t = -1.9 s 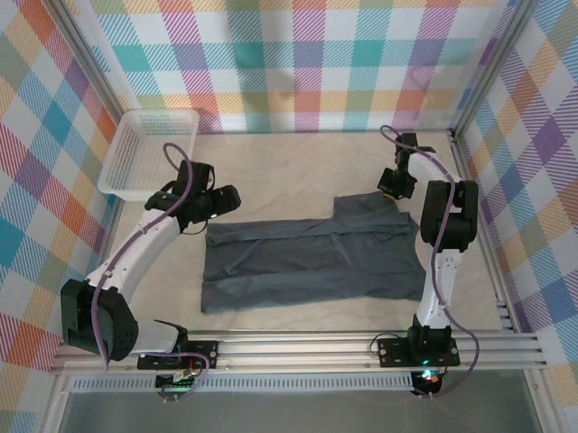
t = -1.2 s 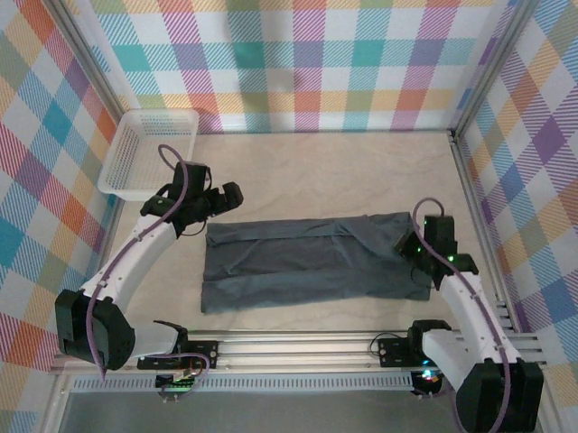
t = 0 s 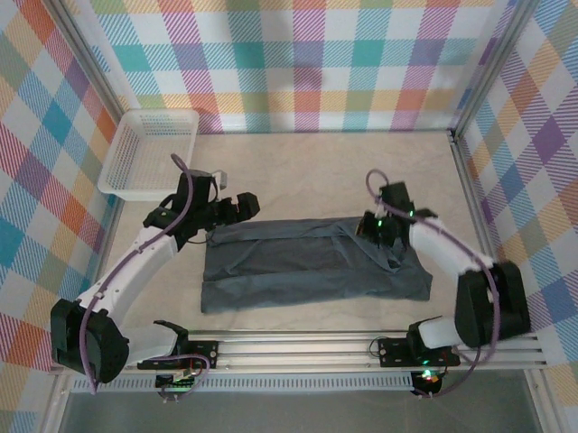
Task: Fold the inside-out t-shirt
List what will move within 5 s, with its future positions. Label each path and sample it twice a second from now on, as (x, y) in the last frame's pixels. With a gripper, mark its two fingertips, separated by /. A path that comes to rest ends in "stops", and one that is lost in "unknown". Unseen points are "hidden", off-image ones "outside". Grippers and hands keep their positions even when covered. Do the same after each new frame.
dark grey-blue t-shirt: (314, 261) (314, 261) (314, 261) (314, 261) (314, 261) (314, 261) (314, 261) (314, 261) (317, 255) (321, 245) (289, 243)
robot's left gripper: (228, 213)/(256, 205) (248, 216)/(275, 213) (257, 217)/(282, 221) (258, 220)/(283, 223) (256, 230)/(269, 230) (253, 233)/(253, 233) (263, 209)/(263, 208) (256, 207)/(256, 207) (243, 245)/(244, 245) (264, 202)/(264, 202) (285, 151)/(286, 151)
robot's right gripper: (359, 232)/(359, 232) (362, 216)/(375, 220) (360, 219)/(362, 219) (362, 224)/(362, 224) (363, 241)/(373, 245) (378, 244)/(378, 244) (373, 237)/(373, 237) (368, 242)/(369, 242) (368, 242)/(368, 242) (366, 242)/(368, 244) (303, 268)/(306, 270)

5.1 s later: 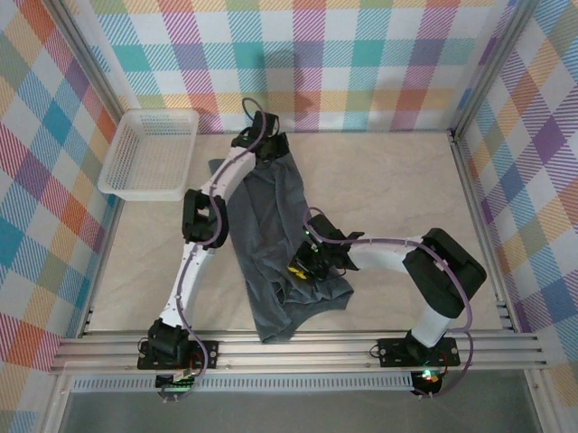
dark grey-blue t-shirt: (277, 243) (277, 243) (277, 243) (277, 243) (277, 243) (277, 243) (277, 247) (268, 219) (265, 200) stops
robot's left gripper: (283, 147)/(283, 147) (233, 186)/(239, 182) (239, 288)/(248, 282) (240, 318)/(254, 307) (253, 315)/(262, 308) (258, 312)/(259, 312) (256, 316)/(257, 316) (237, 247)/(237, 246) (219, 196)/(219, 195) (195, 181)/(207, 166) (227, 240)/(238, 229)
robot's right gripper: (292, 268)/(295, 270) (343, 256)/(359, 262) (344, 281)/(354, 285) (335, 290)/(335, 290) (336, 288)/(337, 288) (337, 287)/(338, 287) (349, 298)/(350, 298) (322, 225)/(322, 225) (297, 158)/(297, 158) (298, 151)/(315, 156) (306, 218)/(318, 222)

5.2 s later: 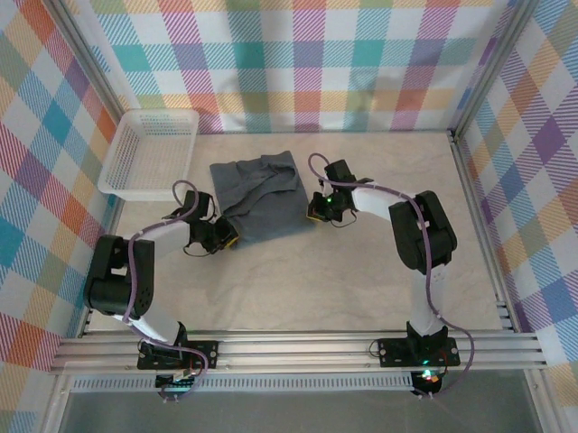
dark grey-blue t-shirt: (264, 199) (273, 233) (281, 260) (280, 261) (280, 262) (280, 262) (281, 261) (281, 261) (281, 261) (281, 261) (281, 256)
robot's left gripper: (235, 239)/(237, 237) (232, 255)/(233, 255) (233, 301)/(246, 294) (227, 274)/(242, 267) (239, 265)/(241, 264) (238, 230)/(238, 230) (224, 208)/(235, 197) (228, 222)/(249, 214) (247, 212)/(252, 210) (254, 210)/(255, 210) (256, 210)/(257, 209)
robot's right gripper: (309, 216)/(310, 216) (318, 230)/(318, 230) (333, 278)/(345, 283) (319, 248)/(328, 251) (320, 246)/(320, 246) (322, 223)/(322, 223) (327, 194)/(337, 202) (326, 214)/(338, 221) (326, 215)/(338, 222) (319, 215)/(334, 223) (312, 213)/(325, 219)

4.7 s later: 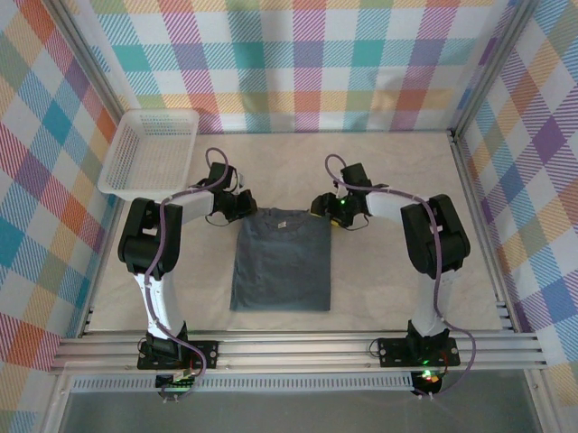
dark grey-blue t-shirt: (282, 261) (281, 253) (281, 245) (283, 240) (286, 235) (286, 234) (286, 233) (321, 219) (381, 195) (391, 185) (397, 154)
robot's left gripper: (255, 210)/(256, 210) (257, 209)/(258, 209) (248, 177)/(249, 176) (247, 187)/(248, 186) (241, 231)/(242, 231) (240, 220)/(246, 217) (220, 229)/(236, 217) (308, 223)/(318, 218) (333, 196)/(351, 188) (261, 212)/(283, 208) (231, 231)/(256, 225)
robot's right gripper: (312, 213)/(326, 220) (321, 218)/(322, 218) (319, 182)/(319, 182) (332, 193)/(332, 193) (333, 217)/(333, 218) (319, 209)/(325, 212) (338, 211)/(352, 219) (359, 218)/(375, 231) (406, 202)/(416, 222) (393, 192)/(397, 203) (399, 156)/(400, 166)

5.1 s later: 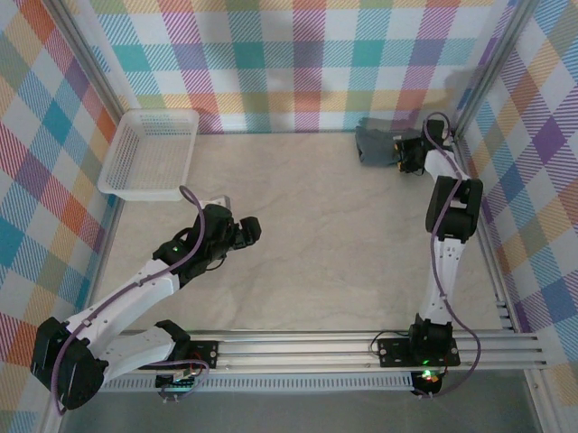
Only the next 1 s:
robot's left gripper: (228, 230)/(253, 224) (171, 237)/(206, 227) (171, 236)/(203, 231)
robot's right gripper: (398, 149)/(400, 162) (409, 170)/(428, 193) (390, 219)/(418, 224)

